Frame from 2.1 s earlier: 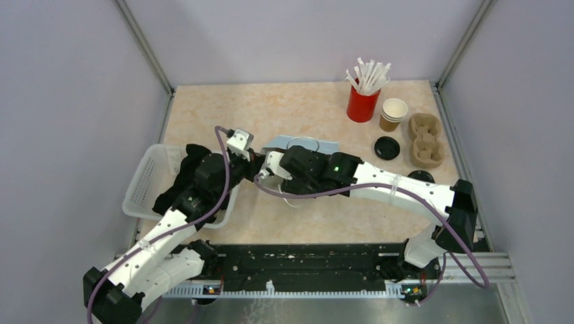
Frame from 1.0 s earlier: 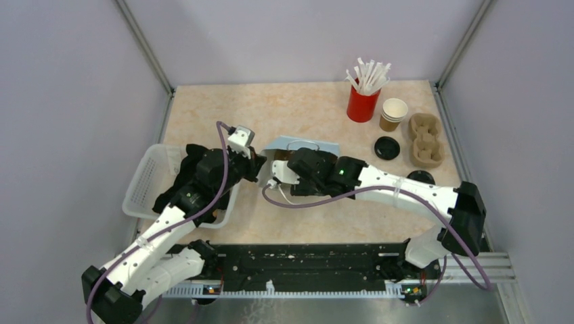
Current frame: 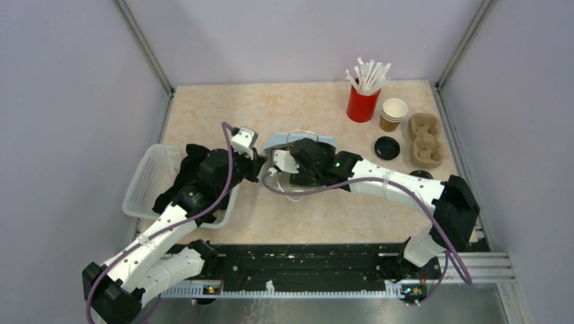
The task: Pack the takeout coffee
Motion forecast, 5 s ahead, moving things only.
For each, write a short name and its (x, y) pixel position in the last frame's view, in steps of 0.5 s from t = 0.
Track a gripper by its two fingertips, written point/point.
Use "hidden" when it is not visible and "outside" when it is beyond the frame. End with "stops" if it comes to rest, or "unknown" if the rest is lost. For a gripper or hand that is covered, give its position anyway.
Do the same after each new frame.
brown cardboard cup carrier: hidden hidden hidden hidden hidden (293, 162) (294, 166) (295, 175) hidden hidden hidden
robot's left gripper: (266, 158)/(266, 158) (267, 159)/(267, 159) (268, 160)/(268, 160) (269, 160)/(269, 160) (269, 160)/(269, 160) (269, 159)/(269, 159) (272, 163)/(272, 163) (270, 171)/(270, 171) (263, 166)/(263, 166) (259, 159)/(259, 159) (257, 154)/(257, 154)
robot's right gripper: (313, 170)/(316, 149) (316, 168)/(319, 147) (313, 166)/(317, 145) (314, 165)/(318, 145) (314, 164)/(318, 144) (309, 159)/(314, 139) (308, 163)/(311, 143) (307, 180)/(309, 159) (309, 191)/(307, 169) (308, 192)/(304, 171) (299, 186)/(297, 166)

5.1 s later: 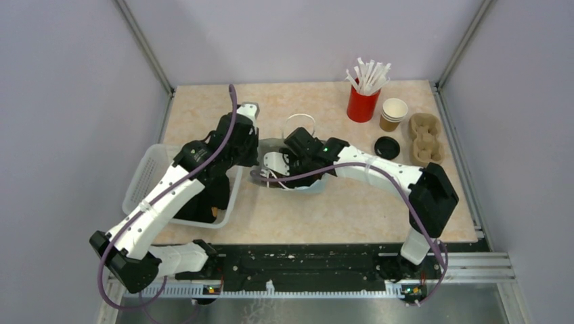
light blue paper bag: (291, 166) (290, 165) (291, 165) (295, 165) (298, 166) (299, 167) (301, 170) (306, 176) stops
brown coffee cup with black lid: hidden hidden hidden hidden hidden (308, 172) (309, 175) (311, 181) stops
robot's left gripper: (257, 154)/(257, 154) (257, 150)/(257, 150) (258, 150)/(258, 150) (264, 147)/(264, 147) (265, 149)/(265, 149) (263, 157)/(263, 157) (268, 159)/(268, 159) (271, 164)/(271, 164) (267, 163)/(275, 163) (255, 149)/(279, 150) (254, 127)/(270, 119)
robot's right gripper: (298, 185)/(297, 165) (297, 185)/(299, 158) (299, 187)/(305, 159) (302, 183)/(309, 157) (304, 179)/(311, 159) (299, 166)/(307, 148) (338, 111)/(374, 100) (406, 157)/(436, 169) (416, 171)/(445, 184) (392, 169)/(420, 180) (337, 212)/(353, 224)

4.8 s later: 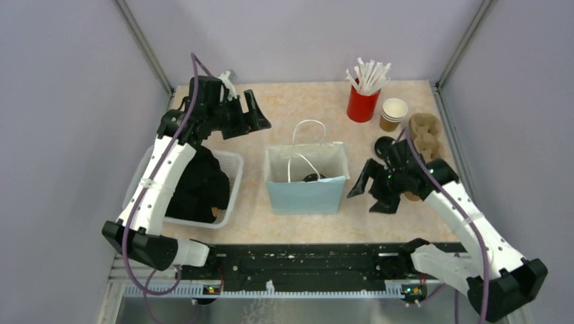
light blue paper bag: (307, 177) (306, 174) (302, 170) (306, 167) (305, 166) (304, 166) stops
brown coffee cup with black lid: (312, 183) (311, 180) (305, 172) (302, 167) (299, 167) (298, 167) (298, 167) (293, 170) hidden hidden hidden
robot's left gripper: (249, 131)/(270, 125) (270, 142)/(280, 136) (269, 180)/(277, 176) (286, 205)/(296, 201) (250, 158)/(271, 156) (242, 131)/(266, 126) (254, 127)/(277, 125) (272, 145)/(282, 144) (261, 138)/(278, 136) (252, 136)/(273, 134) (272, 139)/(283, 145)
robot's right gripper: (349, 196)/(369, 209) (324, 206)/(335, 221) (331, 185)/(339, 201) (305, 152)/(320, 162) (352, 165)/(377, 171) (397, 163)/(427, 174) (343, 196)/(365, 206) (328, 185)/(343, 200) (365, 156)/(388, 169) (329, 132)/(355, 124) (303, 132)/(318, 125)

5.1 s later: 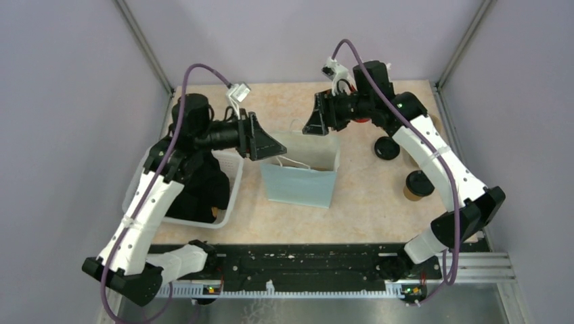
robot's left gripper: (277, 143)/(286, 148) (288, 169)/(290, 170) (280, 186)/(282, 187) (260, 141)/(279, 154) (247, 133)/(272, 141) stops
robot's right gripper: (303, 131)/(315, 125) (315, 120)/(317, 120) (315, 129)/(317, 129) (324, 123)/(348, 126) (417, 158)/(445, 176) (412, 173)/(440, 187) (414, 176)/(439, 187) (411, 177)/(436, 189) stops

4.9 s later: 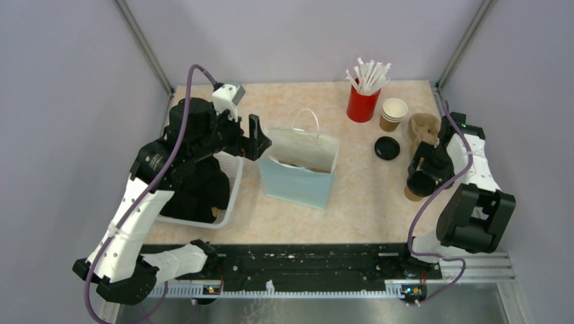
light blue paper bag: (299, 167) (299, 167) (299, 167) (299, 167) (299, 168) (298, 170) (297, 172) (297, 176) (299, 181) stops
brown coffee cup with black lid: (420, 186) (419, 184) (410, 164) (358, 122) (309, 122) (289, 144) hidden hidden hidden hidden hidden
robot's left gripper: (245, 132)/(270, 141) (241, 132)/(267, 140) (242, 134)/(267, 135) (264, 141)/(267, 142) (270, 142)/(270, 142) (268, 140)/(268, 140) (270, 145)/(270, 145) (268, 150)/(268, 150) (269, 152)/(269, 152) (269, 157)/(269, 157) (270, 160)/(270, 160)
robot's right gripper: (411, 179)/(435, 190) (413, 180)/(435, 190) (406, 160)/(427, 171) (388, 109)/(408, 114) (304, 131)/(321, 120) (291, 167)/(310, 147) (289, 185)/(305, 163) (291, 188)/(308, 167) (301, 193)/(315, 173) (310, 193)/(324, 174) (313, 191)/(326, 172)

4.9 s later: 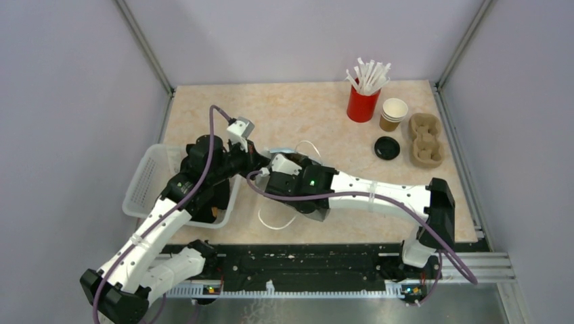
robot's right gripper: (312, 192)/(325, 173) (313, 190)/(325, 171) (315, 197)/(326, 178) (312, 198)/(326, 176) (296, 198)/(312, 173) (291, 196)/(309, 174) (289, 193)/(307, 174) (290, 190)/(303, 176) (291, 191)/(305, 176) (288, 193)/(302, 180) (284, 188)/(298, 174)

